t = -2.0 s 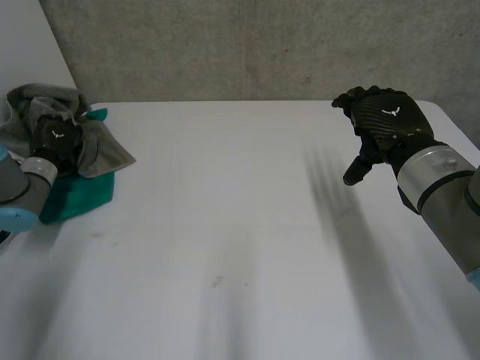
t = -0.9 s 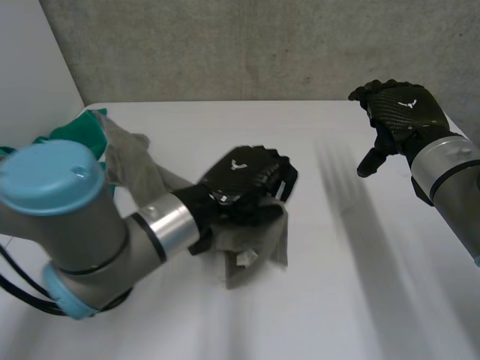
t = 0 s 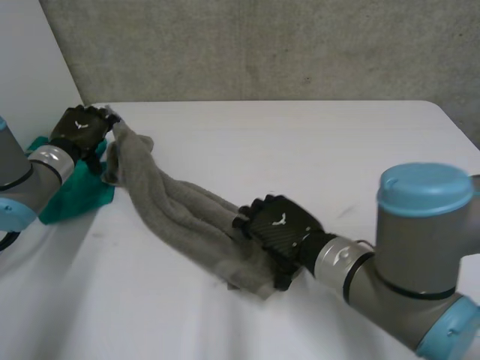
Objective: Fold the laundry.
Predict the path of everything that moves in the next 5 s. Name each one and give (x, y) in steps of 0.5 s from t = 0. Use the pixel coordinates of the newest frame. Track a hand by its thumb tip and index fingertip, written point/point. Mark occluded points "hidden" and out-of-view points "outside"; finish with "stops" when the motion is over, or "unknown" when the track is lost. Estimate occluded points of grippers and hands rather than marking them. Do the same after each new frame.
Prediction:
gray towel: (203, 214) (211, 209) (266, 193) (263, 200) (263, 200) (265, 177) (263, 140) (254, 129) (255, 184) (262, 209) (264, 210)
left robot hand: (98, 171)/(118, 119) (122, 159)/(132, 141) (124, 138)/(128, 115) (152, 177)/(169, 124) (149, 182)/(160, 154) (127, 145)/(136, 128) (101, 87)/(109, 70) (102, 83)/(111, 59) (128, 201)/(144, 154) (117, 254)/(144, 199) (113, 251)/(130, 221)
right robot hand: (281, 286)/(235, 223) (289, 225)/(270, 201) (372, 159)/(353, 127) (376, 179)/(356, 126) (364, 206)/(346, 178) (388, 163)/(374, 141) (415, 89)/(403, 66) (409, 75)/(397, 47) (399, 188)/(375, 143) (408, 259)/(364, 201) (409, 288)/(370, 231)

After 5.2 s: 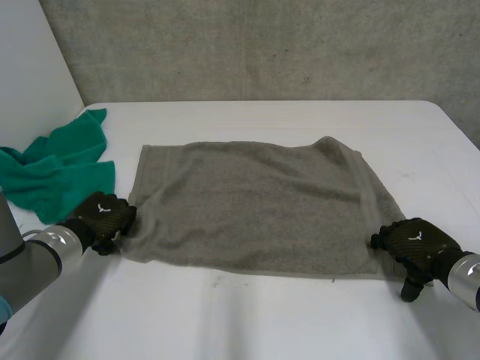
gray towel: (264, 210) (263, 208) (263, 203) (264, 216) (266, 234) (266, 219) (267, 216) (267, 206) (264, 198) (262, 197) (269, 230)
left robot hand: (114, 248)/(126, 231) (111, 241)/(122, 226) (109, 238)/(119, 225) (98, 267)/(110, 252) (97, 267)/(110, 252) (117, 218)/(127, 202) (116, 218)/(126, 202) (116, 207)/(127, 191) (112, 234)/(128, 215) (111, 247)/(129, 226) (118, 206)/(128, 187)
right robot hand: (407, 298)/(373, 243) (405, 277)/(382, 237) (407, 257)/(391, 230) (425, 265)/(406, 246) (431, 265)/(410, 248) (408, 234)/(390, 211) (407, 224)/(386, 194) (407, 186)/(392, 168) (411, 206)/(395, 190) (414, 220)/(396, 205) (413, 211)/(391, 189)

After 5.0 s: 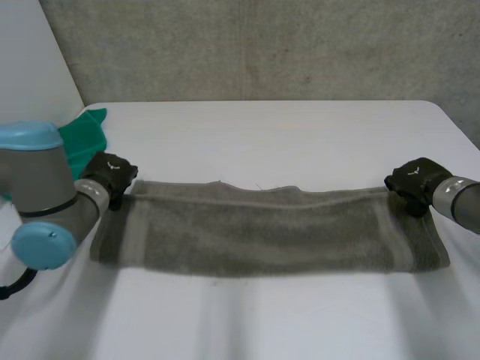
gray towel: (269, 230) (269, 223) (269, 220) (288, 222) (286, 224) (273, 227) (260, 231) (250, 234) (242, 235) (243, 233) (255, 231)
left robot hand: (118, 206)/(128, 187) (128, 202)/(142, 162) (129, 220)/(146, 163) (132, 229)/(149, 170) (131, 225)/(148, 164) (153, 224)/(173, 162) (165, 219)/(186, 156) (154, 201)/(170, 134) (153, 190)/(164, 121) (149, 205)/(157, 136) (161, 224)/(172, 158)
right robot hand: (413, 211)/(391, 189) (422, 188)/(404, 142) (427, 244)/(405, 192) (455, 236)/(441, 210) (353, 197)/(325, 165) (329, 227)/(298, 182) (310, 240)/(283, 198) (266, 213)/(241, 168) (260, 221)/(235, 160) (239, 231)/(214, 187) (265, 242)/(240, 201)

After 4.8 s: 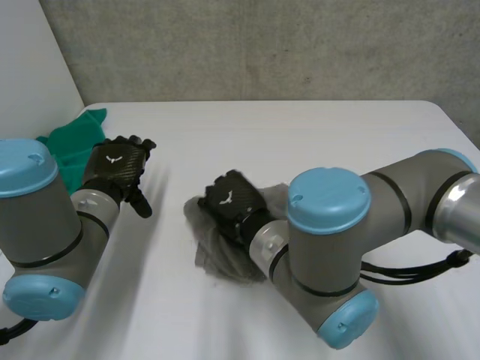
gray towel: (244, 231) (272, 232) (289, 233) (289, 233) (289, 232) (295, 233) (311, 237) (302, 239) (277, 240) stops
left robot hand: (146, 214)/(153, 145) (184, 240)/(201, 177) (215, 262)/(239, 209) (228, 267)/(252, 225) (226, 259)/(248, 217) (215, 251)/(236, 206) (191, 241)/(211, 185) (179, 222)/(197, 159) (175, 197)/(188, 129) (198, 189)/(219, 115) (221, 182)/(249, 102)
right robot hand: (227, 237)/(201, 203) (324, 251)/(299, 198) (382, 258)/(363, 205) (378, 260)/(365, 228) (371, 262)/(359, 234) (385, 257)/(371, 229) (414, 254)/(402, 235) (382, 240)/(363, 204) (308, 220)/(278, 149) (325, 241)/(300, 172) (342, 263)/(322, 195)

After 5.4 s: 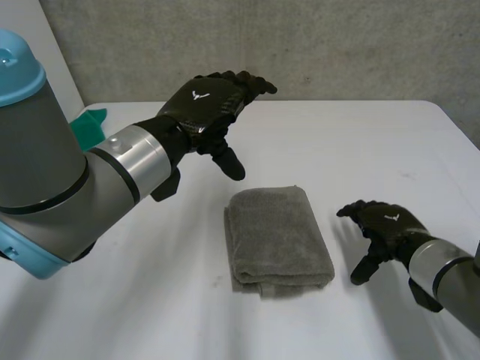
gray towel: (277, 240) (278, 240) (278, 240) (278, 240) (279, 238) (312, 193) (375, 160) (441, 151) stops
green towel: (59, 169) (59, 169) (59, 169) (59, 169) (59, 169) (59, 169) (59, 169) (59, 169) (59, 169) (59, 169) (102, 184)
left robot hand: (239, 175)/(274, 91) (236, 189)/(271, 107) (236, 195)/(271, 113) (235, 201)/(269, 120) (235, 208)/(269, 128) (228, 206)/(259, 129) (224, 206)/(254, 131) (206, 195)/(232, 122) (160, 162)/(176, 88) (69, 174)/(83, 117) (67, 205)/(86, 154)
right robot hand: (355, 281)/(339, 214) (322, 287)/(310, 221) (315, 281)/(307, 221) (325, 281)/(314, 220) (317, 256)/(311, 223) (347, 199)/(336, 168) (404, 164)/(397, 134) (456, 153)/(456, 111) (442, 125)/(433, 61) (347, 199)/(315, 123) (315, 254)/(277, 185)

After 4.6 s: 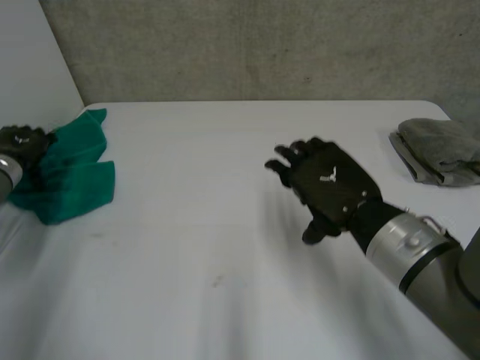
green towel: (59, 169) (112, 187) (166, 205) (219, 223) (216, 218) (208, 202) (218, 202) (231, 215) (233, 202) (234, 186) (229, 192)
left robot hand: (40, 187)/(55, 139) (74, 209)/(94, 158) (109, 231)/(134, 178) (143, 253)/(173, 197) (158, 268)/(184, 208) (179, 261)/(195, 216) (167, 220)/(175, 200) (152, 187)/(160, 169) (150, 161)/(157, 143) (147, 153)/(156, 133) (145, 212)/(157, 187)
right robot hand: (307, 239)/(268, 164) (316, 258)/(279, 190) (326, 277)/(290, 216) (335, 296)/(301, 242) (320, 248)/(304, 224) (295, 190)/(288, 174) (307, 203)/(295, 179) (327, 259)/(303, 219) (334, 225)/(314, 193) (336, 180)/(322, 162) (344, 219)/(329, 201)

